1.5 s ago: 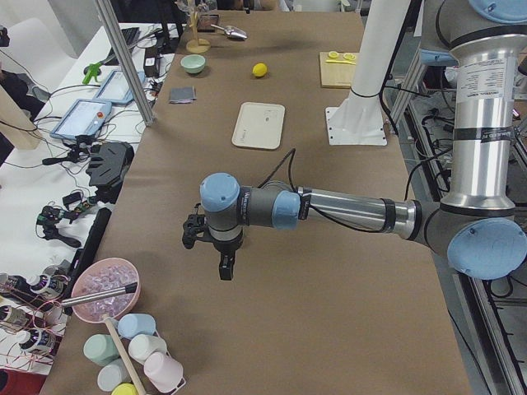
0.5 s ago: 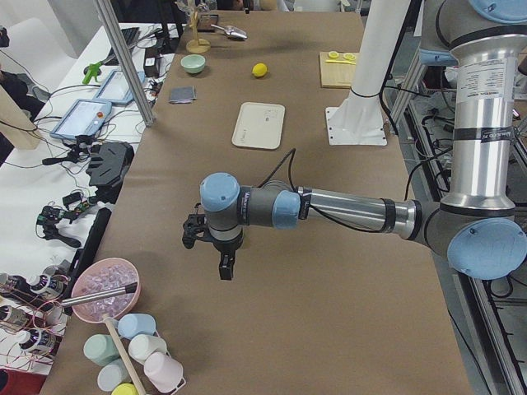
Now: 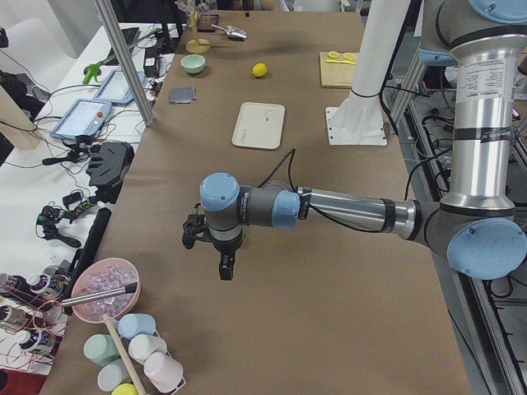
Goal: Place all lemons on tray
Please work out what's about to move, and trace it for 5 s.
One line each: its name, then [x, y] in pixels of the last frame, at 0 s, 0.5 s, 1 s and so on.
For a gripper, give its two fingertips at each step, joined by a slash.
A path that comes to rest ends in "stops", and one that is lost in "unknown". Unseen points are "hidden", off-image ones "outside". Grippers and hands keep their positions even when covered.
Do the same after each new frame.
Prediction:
green lemon: hidden hidden [236, 234] [236, 234] [236, 234] [236, 225] [235, 213] [236, 193] [245, 155] [250, 142] [254, 133]
robot's left gripper: [229, 276]/[234, 248] [231, 269]/[231, 242] [231, 241]/[234, 219] [232, 244]/[236, 222] [234, 243]/[238, 223] [234, 244]/[238, 225] [236, 234]/[238, 222] [234, 195]/[237, 184] [245, 161]/[249, 150] [249, 144]/[252, 135] [254, 138]/[257, 129]
robot's right gripper: [248, 20]/[248, 13] [245, 28]/[247, 21] [244, 37]/[245, 30] [245, 50]/[246, 42] [250, 63]/[249, 55] [254, 66]/[252, 58] [259, 70]/[256, 63] [260, 72]/[257, 64] [261, 74]/[258, 67] [261, 75]/[257, 69] [255, 73]/[252, 68]

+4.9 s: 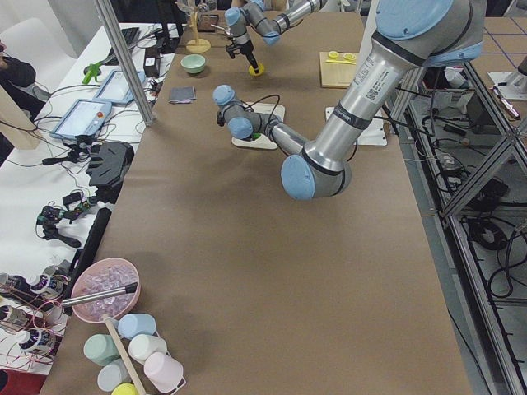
yellow lemon: [257, 69] [253, 71] [248, 73] [248, 79] [257, 95] [261, 103] stops
robot's left gripper: [253, 141]/[256, 131] [256, 136]/[258, 126] [254, 139]/[258, 122] [236, 144]/[239, 126] [210, 178]/[216, 158] [194, 226]/[205, 204] [209, 268]/[220, 243] [221, 286]/[228, 258] [228, 295]/[232, 265] [234, 302]/[236, 272] [234, 307]/[234, 276]
robot's right gripper: [257, 74]/[254, 69] [250, 70]/[246, 66] [245, 72]/[240, 69] [251, 83]/[244, 81] [262, 100]/[253, 99] [265, 106]/[256, 104] [262, 104]/[251, 101] [248, 85]/[238, 83] [236, 63]/[229, 59] [238, 48]/[234, 43] [249, 33]/[247, 27]

